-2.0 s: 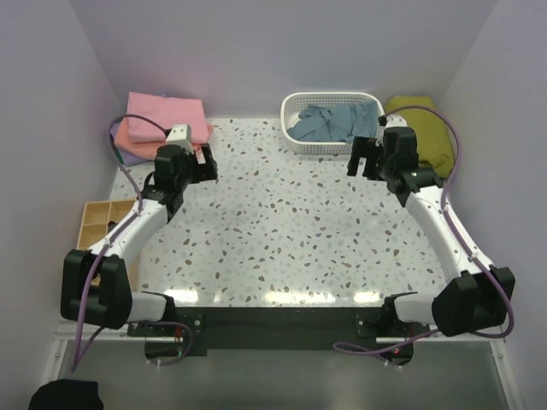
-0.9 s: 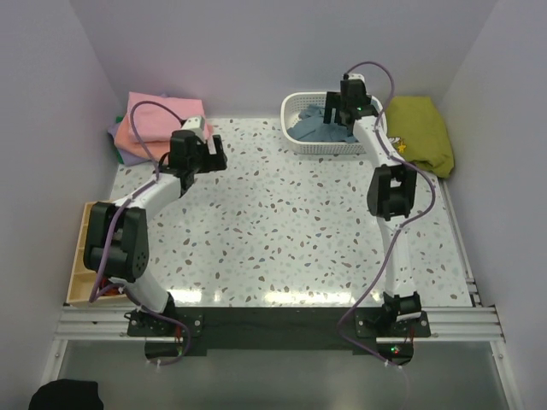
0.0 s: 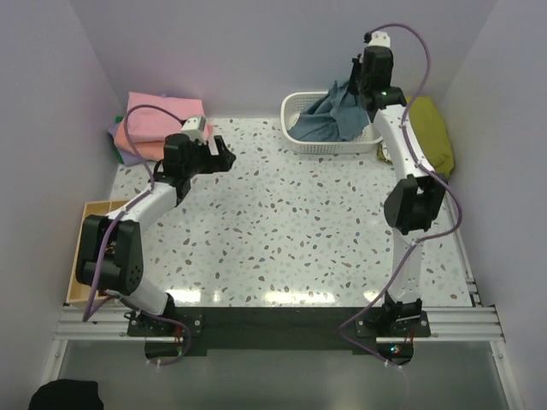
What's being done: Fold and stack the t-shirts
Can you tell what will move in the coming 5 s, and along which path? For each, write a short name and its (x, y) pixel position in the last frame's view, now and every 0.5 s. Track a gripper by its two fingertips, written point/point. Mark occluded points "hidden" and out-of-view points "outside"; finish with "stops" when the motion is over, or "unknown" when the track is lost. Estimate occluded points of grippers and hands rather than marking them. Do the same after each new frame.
blue t-shirt: (333, 117) (333, 137) (323, 222) (318, 255) (318, 256) (308, 249) (272, 226) (273, 228) (279, 230) stops
robot's left gripper: (210, 157)/(235, 157) (207, 168)/(230, 168) (223, 178)/(246, 182) (241, 207)/(262, 213) (269, 230)/(290, 237) (297, 235)/(299, 236) (284, 157)/(287, 157) (266, 160)/(291, 168) (233, 208)/(258, 210) (223, 231)/(247, 227) (232, 230)/(253, 225)
robot's right gripper: (354, 79)/(354, 79) (350, 94)/(350, 94) (340, 194)/(343, 193) (343, 197)/(369, 200) (322, 210)/(348, 210) (335, 229)/(338, 229) (287, 246)/(288, 246) (286, 266)/(309, 252) (300, 208)/(330, 199) (266, 179)/(289, 164) (258, 178)/(277, 160)

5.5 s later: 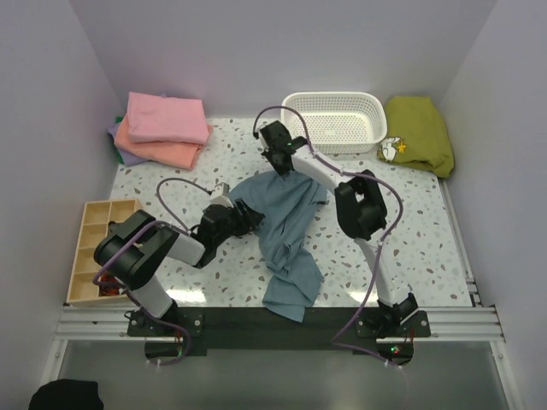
blue t-shirt: (284, 232) (292, 204) (290, 200) (300, 221) (311, 236) (323, 252) (324, 254) (324, 254) (346, 232) (356, 234) (356, 234)
robot's left gripper: (252, 218)/(263, 215) (239, 177)/(240, 177) (233, 128)/(236, 129) (253, 175)/(258, 176) (247, 228)/(251, 229) (248, 219)/(263, 221) (250, 217)/(265, 220) (250, 225)/(263, 227) (244, 218)/(265, 222) (269, 219)/(288, 225) (300, 210)/(317, 219)
robot's right gripper: (286, 168)/(286, 168) (335, 133)/(335, 133) (355, 177)/(355, 177) (358, 228)/(358, 228) (330, 255)/(330, 254) (333, 253)/(359, 251) (317, 240)/(342, 239) (316, 239)/(316, 239) (364, 196)/(364, 196) (365, 205)/(365, 205) (366, 206)/(366, 206)

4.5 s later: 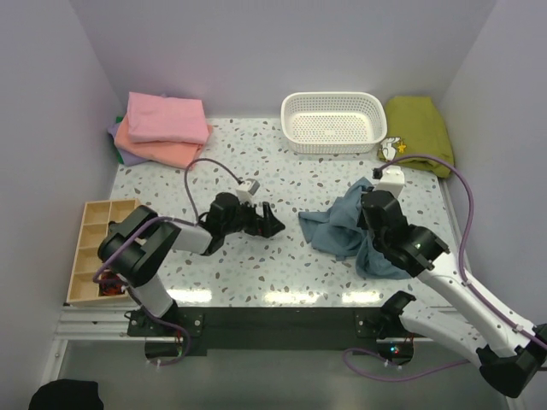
blue t-shirt: (356, 234) (356, 234) (356, 232) (332, 215) (307, 242) (308, 243) (313, 239) (314, 239) (308, 234) (272, 206) (251, 225)
robot's left gripper: (266, 220)/(284, 226) (299, 211)/(315, 219) (307, 221)/(308, 222) (237, 173)/(238, 173) (210, 186)/(211, 186) (214, 191)/(215, 191) (222, 185)/(223, 185) (224, 184)/(225, 184) (216, 179)/(217, 179) (139, 139)/(140, 139) (89, 187)/(90, 188)
robot's right gripper: (365, 205)/(365, 205) (366, 206)/(366, 206) (370, 207)/(370, 207) (386, 204)/(386, 204) (347, 223)/(347, 223) (331, 215)/(351, 213) (298, 270)/(317, 259) (308, 284)/(319, 277) (324, 250)/(324, 250) (382, 195)/(382, 195) (441, 174)/(441, 174)

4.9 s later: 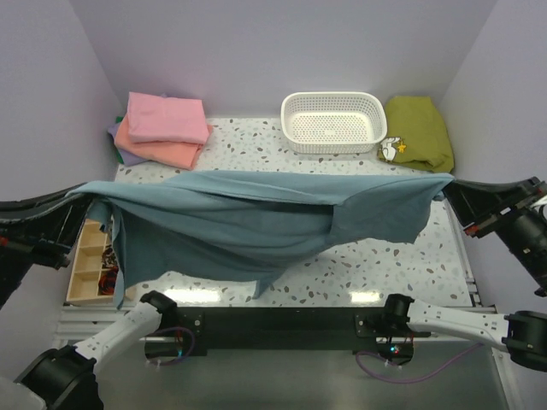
blue t-shirt: (246, 221) (293, 257) (301, 252) (298, 244) (297, 244) (297, 244) (297, 244) (297, 244) (293, 235) (287, 214) (295, 219)
robot's left gripper: (92, 182)/(93, 183) (181, 196)/(182, 197) (209, 185)/(210, 185) (200, 197)/(228, 194) (218, 172)/(243, 171) (237, 190)/(256, 195) (256, 195)/(268, 202) (263, 200)/(265, 201) (251, 168)/(251, 168) (218, 143)/(218, 143) (160, 170)/(161, 171)
robot's right gripper: (437, 175)/(437, 175) (422, 168)/(423, 168) (370, 177)/(372, 177) (358, 176)/(359, 176) (354, 177)/(355, 177) (356, 176)/(356, 176) (356, 176)/(357, 176) (357, 176)/(357, 176) (363, 175)/(364, 175) (401, 171)/(401, 171) (464, 177)/(465, 177)

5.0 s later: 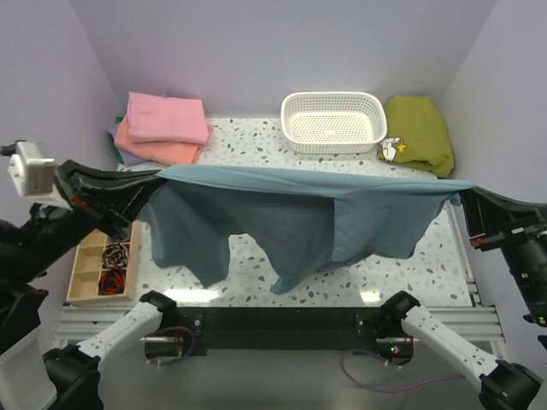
blue t-shirt: (295, 218) (295, 247) (295, 267) (293, 256) (291, 241) (291, 226) (291, 220) (291, 220) (291, 221) (290, 234) (293, 240)
robot's left gripper: (164, 169)/(164, 170) (150, 199)/(151, 200) (133, 224)/(133, 225) (202, 171)/(202, 171) (225, 173)/(225, 173) (238, 142)/(239, 142) (205, 149)/(230, 154) (239, 165)/(266, 172) (237, 204)/(262, 207) (235, 226)/(261, 229) (226, 204)/(255, 204)
robot's right gripper: (464, 177)/(464, 176) (520, 190)/(520, 190) (529, 208)/(529, 208) (386, 169)/(387, 169) (361, 161)/(362, 161) (360, 148)/(360, 148) (353, 149)/(376, 151) (335, 171)/(358, 172) (328, 221)/(348, 223) (338, 242)/(359, 249) (334, 226)/(354, 231)

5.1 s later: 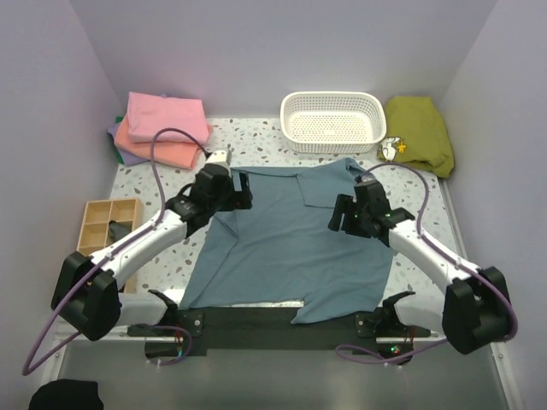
blue t-shirt: (293, 241) (293, 241) (293, 241) (292, 240) (277, 233) stops
robot's left gripper: (221, 197)/(250, 196) (186, 207)/(212, 198) (190, 198)/(212, 190) (199, 193)/(200, 193) (188, 152)/(189, 152) (190, 171)/(190, 171) stops
robot's right gripper: (329, 226)/(348, 230) (317, 235)/(335, 237) (314, 236)/(332, 237) (316, 235)/(330, 236) (317, 235)/(331, 236) (317, 235)/(331, 236) (339, 205)/(358, 210) (348, 190)/(364, 196) (348, 184)/(359, 188) (350, 184)/(363, 189) (355, 189)/(360, 191)

